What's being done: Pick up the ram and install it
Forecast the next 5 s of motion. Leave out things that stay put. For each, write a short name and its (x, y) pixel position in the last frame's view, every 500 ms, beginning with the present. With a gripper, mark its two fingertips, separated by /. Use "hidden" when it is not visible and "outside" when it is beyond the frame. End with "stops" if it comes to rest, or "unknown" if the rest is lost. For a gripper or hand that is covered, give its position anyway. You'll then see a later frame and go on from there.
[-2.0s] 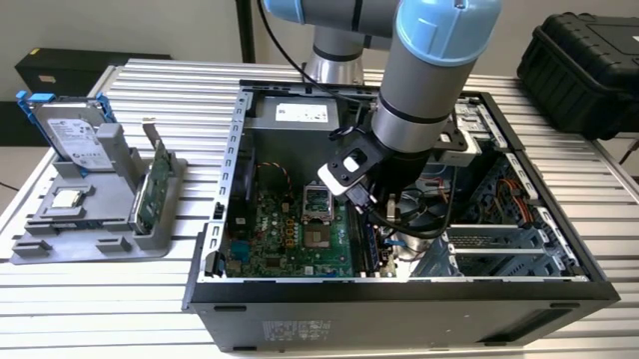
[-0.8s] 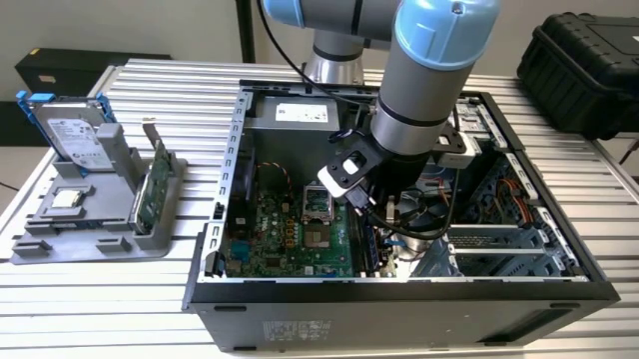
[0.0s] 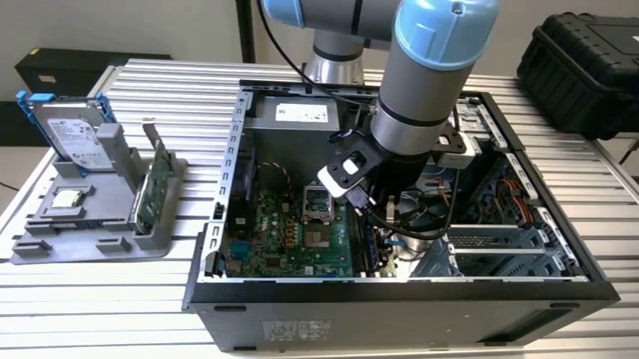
gripper: (369, 224)/(369, 224) (368, 225)/(368, 225) (368, 226)/(368, 226) (368, 226)/(368, 226) (368, 226)/(368, 226) (368, 226)/(368, 226) (368, 226)/(368, 226) (370, 220)/(370, 220) (373, 211)/(373, 211) (376, 202)/(376, 202) (380, 192)/(380, 192)

